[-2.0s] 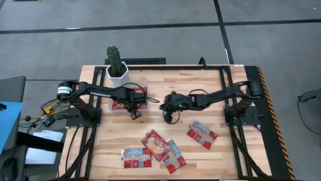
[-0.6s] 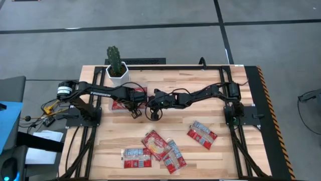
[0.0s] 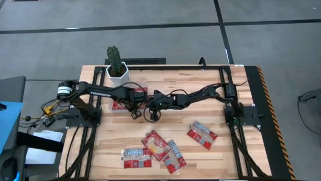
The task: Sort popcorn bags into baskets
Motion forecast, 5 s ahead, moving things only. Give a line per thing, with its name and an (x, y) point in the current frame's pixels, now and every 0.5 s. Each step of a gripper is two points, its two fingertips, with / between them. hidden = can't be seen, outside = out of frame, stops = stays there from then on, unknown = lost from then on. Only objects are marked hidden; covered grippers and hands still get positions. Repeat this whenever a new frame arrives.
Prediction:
clear plastic basket with popcorn bags: (128, 100) (127, 101) (127, 101) (127, 101) (127, 101) (127, 101) (128, 100) (132, 98) (135, 97) stops
robot's left gripper: (134, 107)/(134, 107) (126, 110)/(126, 110) (116, 110)/(116, 110) (125, 105)/(125, 105) (129, 109)/(129, 109) (123, 112)/(123, 112) (126, 103)/(126, 103) (117, 104)/(117, 104) (134, 114)/(135, 115) (142, 131)/(145, 136) (144, 140)/(146, 145)
robot's right gripper: (146, 108)/(146, 107) (147, 108)/(147, 107) (147, 107)/(147, 107) (147, 107)/(147, 107) (147, 107)/(147, 107) (147, 106)/(147, 105) (149, 101)/(149, 101) (152, 96)/(152, 95) (165, 94)/(165, 93) (181, 126)/(181, 125) (171, 145)/(171, 144)

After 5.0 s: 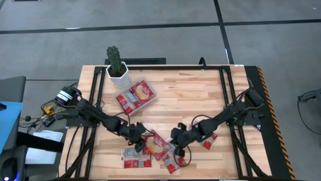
red and yellow popcorn bag: (156, 145) (156, 144) (160, 146) (160, 146) (161, 146) (162, 145) (163, 145) (163, 145) (161, 142) (161, 141) (163, 138)
robot's left gripper: (144, 140)/(146, 145) (144, 136)/(147, 141) (148, 138)/(150, 143) (151, 140)/(152, 143) (153, 138)/(153, 138) (154, 137)/(155, 139) (153, 135)/(155, 141) (153, 136)/(155, 141) (154, 136)/(156, 141) (154, 138)/(155, 138) (156, 136)/(156, 136)
robot's right gripper: (171, 145)/(171, 144) (167, 153)/(167, 153) (166, 150)/(166, 149) (165, 143)/(165, 143) (164, 141)/(164, 141) (173, 155)/(173, 155) (173, 156)/(173, 156) (171, 154)/(171, 154) (168, 147)/(168, 146) (167, 145)/(167, 145) (173, 139)/(173, 139)

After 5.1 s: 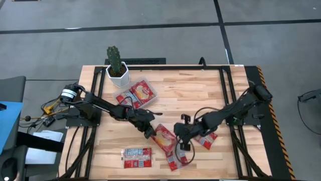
red and yellow popcorn bag: (164, 138) (165, 119) (146, 92) (141, 90) stops
red and blue popcorn bag: (202, 135) (202, 135) (202, 135) (202, 135) (202, 135) (202, 135) (202, 135) (199, 133) (194, 130) (188, 126) (186, 126)
robot's left gripper: (157, 134)/(157, 134) (156, 114)/(156, 114) (138, 81)/(138, 81) (136, 85)/(136, 85) (137, 82)/(140, 86) (148, 79)/(152, 83) (172, 111)/(174, 117) (176, 125)/(179, 130) (176, 125)/(179, 129) (176, 124)/(179, 129) (175, 123)/(177, 126)
robot's right gripper: (176, 136)/(176, 136) (184, 127)/(184, 127) (184, 127)/(184, 126) (184, 126)/(184, 125) (184, 126)/(184, 125) (193, 127)/(193, 127) (207, 139)/(207, 138) (210, 142)/(210, 141) (204, 137)/(204, 137) (190, 129)/(191, 128) (187, 127)/(187, 127)

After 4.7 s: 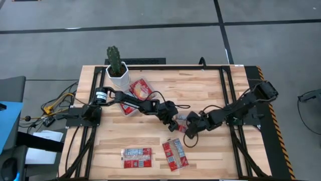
red and blue popcorn bag: (186, 125) (187, 126) (187, 127) (186, 126) (184, 127) (183, 127) (183, 127) (183, 127) (183, 127) (179, 126) (172, 123)
robot's left gripper: (176, 124)/(179, 129) (176, 123)/(176, 123) (177, 127)/(177, 127) (177, 126)/(177, 126) (170, 118)/(170, 118) (164, 117)/(167, 119) (160, 118)/(165, 121) (159, 119)/(163, 122) (161, 124)/(165, 127) stops
robot's right gripper: (188, 126)/(188, 126) (187, 129)/(187, 128) (199, 136)/(199, 136) (202, 135)/(202, 135) (200, 134)/(200, 133) (199, 134)/(200, 134) (196, 136)/(196, 136) (195, 137)/(195, 136) (197, 134)/(197, 134) (190, 131)/(190, 130) (180, 129)/(181, 128)

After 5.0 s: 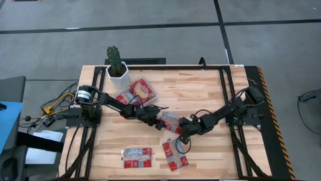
red and blue popcorn bag: (172, 123) (171, 122) (177, 129) (150, 99) (136, 100) (127, 101) stops
robot's left gripper: (163, 123)/(167, 126) (164, 123)/(165, 123) (170, 129)/(170, 129) (145, 102)/(145, 102) (122, 100)/(122, 100) (122, 98)/(122, 98) (122, 100)/(122, 101) (117, 93)/(120, 101) (143, 106)/(144, 112) (162, 129)/(162, 136) (163, 136)/(164, 142)
robot's right gripper: (180, 129)/(181, 128) (179, 129)/(180, 129) (195, 130)/(195, 129) (200, 131)/(201, 130) (197, 134)/(197, 133) (196, 134)/(196, 133) (196, 134)/(197, 133) (196, 134)/(197, 133) (192, 143)/(192, 142) (188, 164)/(188, 163) (181, 171)/(181, 170)

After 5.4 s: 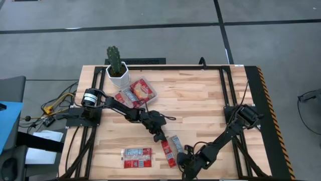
red and blue popcorn bag: (173, 151) (171, 147) (164, 132) (157, 118) (151, 104) (147, 98) (144, 92) stops
robot's left gripper: (164, 137)/(166, 142) (165, 138)/(167, 143) (166, 140)/(166, 141) (166, 133)/(166, 133) (142, 96)/(142, 96) (134, 84)/(135, 84) (138, 83)/(139, 84) (134, 86)/(137, 89) (131, 91)/(134, 95) (124, 128)/(125, 134) (122, 141)/(125, 146)
robot's right gripper: (179, 164)/(180, 163) (175, 157)/(175, 156) (175, 157)/(175, 157) (194, 167)/(194, 166) (194, 166)/(194, 165) (190, 164)/(190, 163) (190, 164)/(190, 163) (190, 163)/(190, 162) (190, 164)/(190, 163) (188, 165)/(188, 164) (170, 160)/(170, 160)

